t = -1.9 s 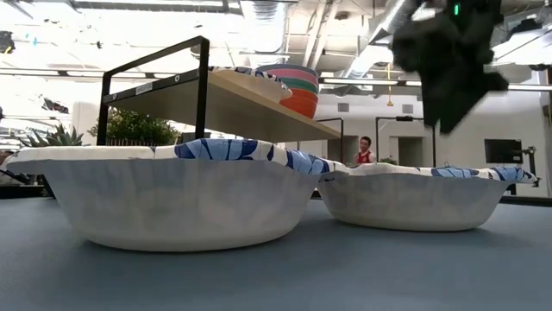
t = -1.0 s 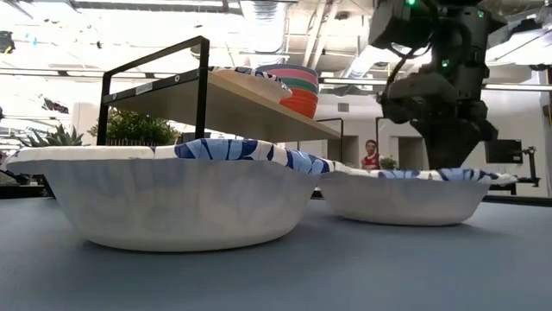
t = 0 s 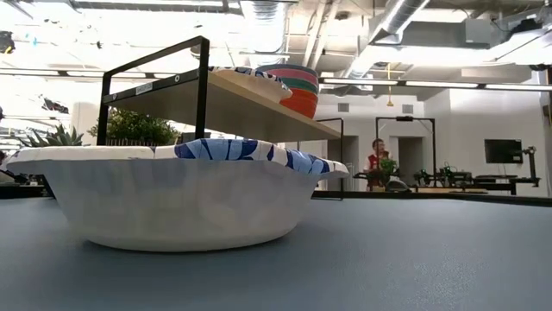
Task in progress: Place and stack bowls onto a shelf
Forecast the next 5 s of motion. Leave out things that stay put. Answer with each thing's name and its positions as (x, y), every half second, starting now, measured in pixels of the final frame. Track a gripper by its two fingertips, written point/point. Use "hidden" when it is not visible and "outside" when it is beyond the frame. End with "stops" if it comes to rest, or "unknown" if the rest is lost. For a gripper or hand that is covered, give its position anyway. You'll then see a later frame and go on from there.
white paper bowl with blue patterned rim: hidden (248, 51) (244, 58) (238, 69) (235, 74) stops
robot's left gripper: outside outside outside outside outside outside outside (152, 2)/outside stops
robot's right gripper: outside (289, 53)/(290, 53) (283, 75)/(285, 77) (268, 66)/(279, 75) (296, 11)/(308, 27) (487, 9)/(498, 22) outside outside outside outside outside

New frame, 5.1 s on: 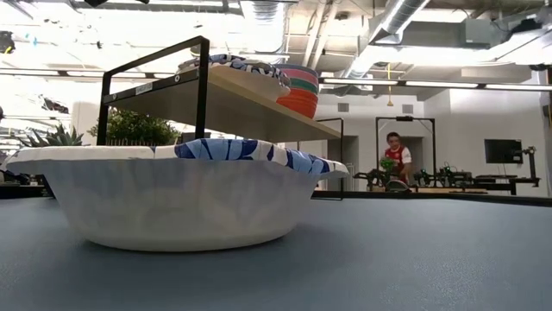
white paper bowl with blue patterned rim: hidden hidden (242, 22) (246, 45) (245, 58) (241, 63) (240, 63) (239, 62) (237, 62) stops
robot's right gripper: outside outside (279, 43)/(279, 44) (287, 54)/(289, 57) (283, 49)/(289, 56) (273, 42)/(284, 55) (292, 40)/(302, 50) (303, 69)/(309, 73) (286, 52)/(292, 57) (292, 47)/(298, 51) (289, 55)/(295, 57)

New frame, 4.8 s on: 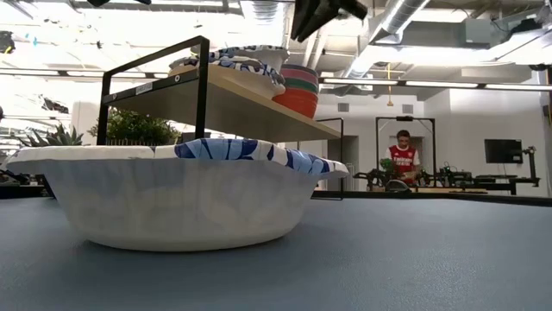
white paper bowl with blue patterned rim: (177, 194) (177, 194) (177, 194) (177, 194) (177, 194) (177, 194) (201, 130) (178, 161) (157, 196) stops
white paper bowl with blue patterned rim: (235, 63) (231, 63) (230, 63) (225, 65) (223, 67) (223, 67) hidden hidden (223, 67) stops
robot's left gripper: (153, 5)/outside (153, 5)/outside (150, 7)/outside (149, 8)/outside (147, 10)/outside (147, 11)/outside stops
robot's right gripper: (293, 40)/(299, 43) (287, 61)/(293, 64) (282, 46)/(288, 49) (269, 69)/(275, 71) (295, 12)/(299, 20) (277, 97)/(301, 120) (278, 190)/(302, 202) (287, 147)/(310, 163) (269, 149)/(293, 167) (261, 143)/(284, 163) (263, 142)/(286, 162)

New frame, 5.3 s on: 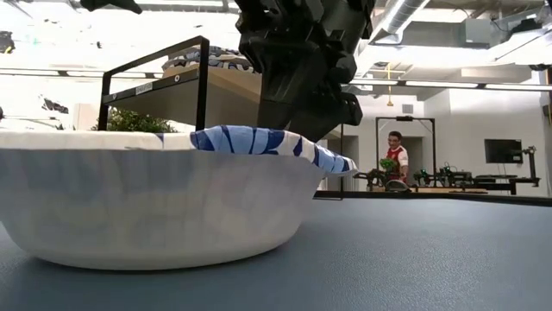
white paper bowl with blue patterned rim: (157, 196) (157, 196) (157, 196) (157, 196) (157, 196) (157, 196) (157, 179) (157, 161) (157, 143) (162, 152) (166, 161)
robot's right gripper: (262, 143)/(284, 162) (262, 144)/(283, 162) (259, 144)/(281, 161) (258, 143)/(280, 161) (258, 134)/(280, 157) (263, 126)/(287, 155) (254, 133)/(274, 155) (250, 166)/(268, 182) (272, 177)/(285, 188) (265, 181)/(290, 201) (284, 190)/(284, 190)

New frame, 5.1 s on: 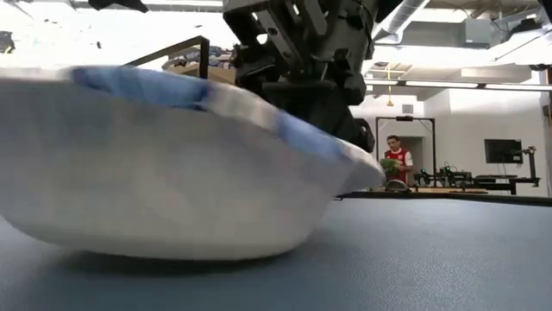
white paper bowl with blue patterned rim: (167, 162) (198, 99) (229, 35) (238, 26) (232, 51) (229, 62) (226, 62) stops
robot's left gripper: (150, 13)/outside (150, 13)/outside (149, 13)/outside (149, 13)/outside (149, 13)/outside (149, 13)/outside (149, 13)/outside (149, 13)/outside outside outside outside
robot's right gripper: (284, 188)/(285, 189) outside (302, 13)/(302, 14) (276, 48)/(277, 48) (275, 49)/(280, 54) (262, 33)/(273, 47) (272, 31)/(278, 38) (264, 57)/(268, 61) outside outside outside

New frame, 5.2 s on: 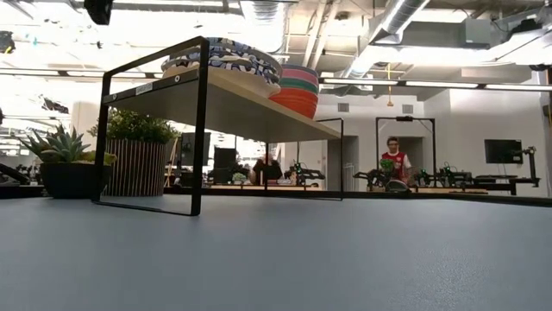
robot's left gripper: outside outside outside outside (119, 18)/outside (126, 50)/(101, 22) (128, 41)/(96, 11) (125, 80)/(95, 56) stops
robot's right gripper: outside outside outside (450, 23)/(445, 31) (445, 39)/(440, 45) (445, 39)/(440, 45) (442, 52)/(438, 58) (442, 78)/(438, 83) stops

